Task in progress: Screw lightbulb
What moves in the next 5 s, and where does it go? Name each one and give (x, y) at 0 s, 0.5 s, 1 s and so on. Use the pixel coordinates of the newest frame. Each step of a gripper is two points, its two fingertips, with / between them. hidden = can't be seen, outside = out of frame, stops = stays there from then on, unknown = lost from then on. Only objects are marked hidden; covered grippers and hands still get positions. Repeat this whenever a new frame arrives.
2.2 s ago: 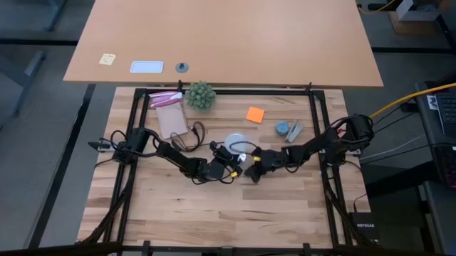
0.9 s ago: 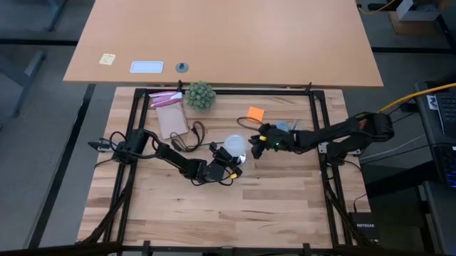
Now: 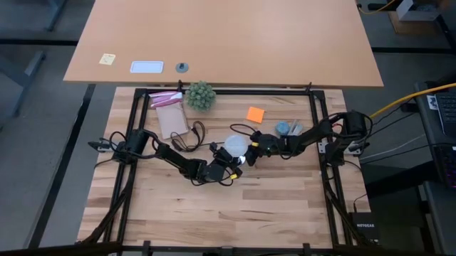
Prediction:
white light bulb: (236, 146) (236, 149) (235, 149) (234, 149) (234, 149) (234, 149) (234, 149) (234, 150) (231, 152) (227, 152) (227, 152)
chrome lamp socket base: (235, 156) (232, 160) (232, 158) (232, 158) (232, 158) (232, 158) (232, 158) (232, 158) (230, 160) stops
robot's right gripper: (240, 152)/(242, 149) (241, 162)/(243, 160) (240, 170)/(241, 168) (237, 174)/(238, 171) (248, 151)/(249, 147) (245, 146)/(246, 143) (235, 151)/(236, 148) (235, 154)/(236, 152) (235, 160)/(236, 157) (238, 172)/(238, 170) (235, 159)/(236, 156)

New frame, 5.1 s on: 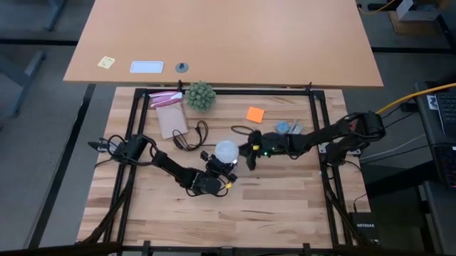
white light bulb: (227, 152) (227, 152) (227, 153) (227, 154) (227, 155) (226, 154) (227, 151) (228, 148) (231, 137) stops
chrome lamp socket base: (227, 161) (227, 161) (226, 162) (226, 163) (225, 164) (226, 163) (227, 160) (228, 156) (231, 147) stops
black power cord: (192, 137) (192, 137) (192, 137) (193, 137) (203, 138) (232, 132) (243, 133) (253, 132) (256, 127) (258, 124) (259, 124)
orange sticky note pad: (255, 114) (255, 114) (255, 114) (255, 114) (255, 114) (255, 114) (257, 113) (258, 112) (263, 109) (267, 105) (268, 105)
robot's left gripper: (228, 151)/(233, 155) (228, 151)/(233, 156) (228, 152)/(233, 156) (228, 151)/(233, 156) (226, 151)/(232, 155) (226, 151)/(232, 155) (226, 151)/(232, 155) (229, 147)/(235, 151) (236, 139)/(242, 143) (235, 129)/(241, 132) (238, 139)/(243, 143)
robot's right gripper: (235, 154)/(236, 151) (234, 153)/(235, 150) (232, 156)/(233, 154) (233, 164)/(234, 161) (234, 176)/(234, 173) (230, 183)/(231, 179) (230, 181)/(231, 178) (242, 160)/(243, 156) (247, 149)/(248, 145) (248, 140)/(250, 137) (244, 153)/(245, 150)

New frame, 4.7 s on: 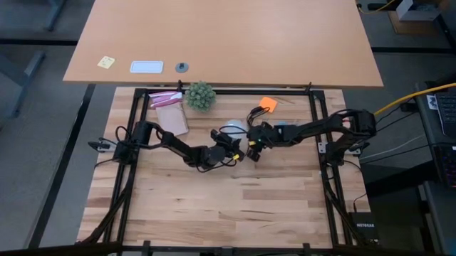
white light bulb: (234, 132) (232, 139) (231, 144) (232, 143) (233, 143) (232, 141) (233, 145) (234, 149) stops
chrome lamp socket base: (234, 141) (232, 147) (231, 152) (231, 152) (231, 153) (230, 151) (231, 155) (232, 159) stops
robot's left gripper: (237, 131)/(242, 134) (235, 146)/(240, 150) (235, 149)/(240, 153) (235, 150)/(240, 154) (235, 150)/(240, 154) (233, 147)/(239, 152) (234, 152)/(241, 159) (231, 151)/(238, 158) (221, 152)/(228, 161) (200, 154)/(207, 163) (191, 155)/(198, 160)
robot's right gripper: (248, 143)/(250, 140) (241, 157)/(243, 154) (243, 163)/(245, 159) (245, 156)/(246, 152) (244, 146)/(246, 143) (244, 147)/(246, 144) (244, 147)/(246, 144) (246, 148)/(248, 145) (249, 149)/(251, 145) (257, 144)/(259, 140) (257, 152)/(258, 148)

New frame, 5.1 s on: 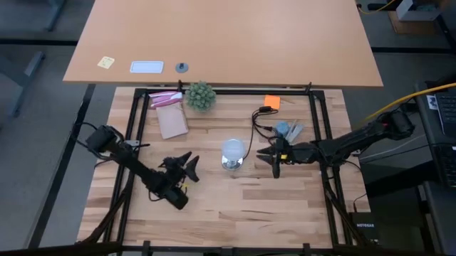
robot's left gripper: (192, 153)/(199, 156) (201, 148)/(207, 149) (218, 156)/(223, 164) (225, 152)/(229, 160) (230, 149)/(232, 158) (234, 150)/(235, 159) stops
robot's right gripper: (257, 155)/(258, 152) (253, 160)/(254, 156) (251, 162)/(252, 158) (251, 167)/(252, 163) (251, 167)/(252, 163) (251, 162)/(252, 158) (251, 156)/(253, 153) (244, 152)/(246, 149) (247, 156)/(250, 153) (246, 162)/(248, 159) (245, 156)/(246, 153)

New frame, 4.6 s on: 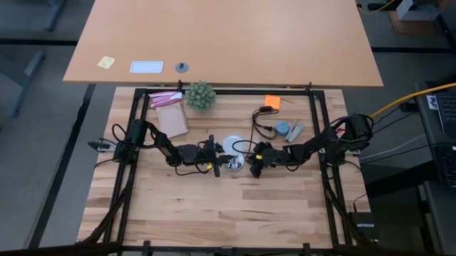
white light bulb: (234, 148) (234, 148) (235, 148) (237, 147) (238, 144) (239, 139) (241, 133) (243, 133) (242, 136) (234, 141) (237, 142)
chrome lamp socket base: (234, 160) (234, 160) (233, 161) (231, 161) (230, 161) (231, 158) (230, 152) (230, 151) (230, 153) (232, 152) (236, 153)
black power cord: (263, 126) (263, 126) (263, 126) (263, 130) (263, 137) (263, 140) (261, 141) (261, 141) (263, 140) (272, 136) (274, 135)
robot's left gripper: (234, 149)/(235, 154) (234, 150)/(235, 156) (234, 150)/(235, 156) (234, 150)/(235, 156) (233, 149)/(235, 154) (232, 145)/(234, 150) (234, 136)/(236, 141) (235, 137)/(237, 143) (235, 142)/(238, 148) stops
robot's right gripper: (246, 163)/(248, 160) (245, 152)/(247, 149) (244, 155)/(246, 152) (241, 163)/(243, 160) (238, 171)/(240, 168) (234, 174)/(235, 171) (231, 167)/(233, 164) (245, 160)/(247, 157) (248, 143)/(251, 140) (239, 143)/(241, 139) (239, 149)/(242, 145)

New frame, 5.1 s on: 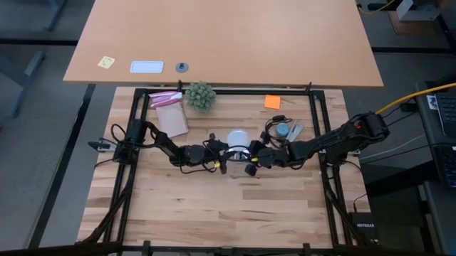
robot's right gripper: (240, 151)/(242, 147) (242, 153)/(244, 149) (244, 153)/(246, 149) (244, 153)/(246, 149) (245, 153)/(248, 149) (250, 152)/(253, 148) (251, 154)/(253, 150) (250, 157)/(253, 154) (247, 160)/(249, 157) stops

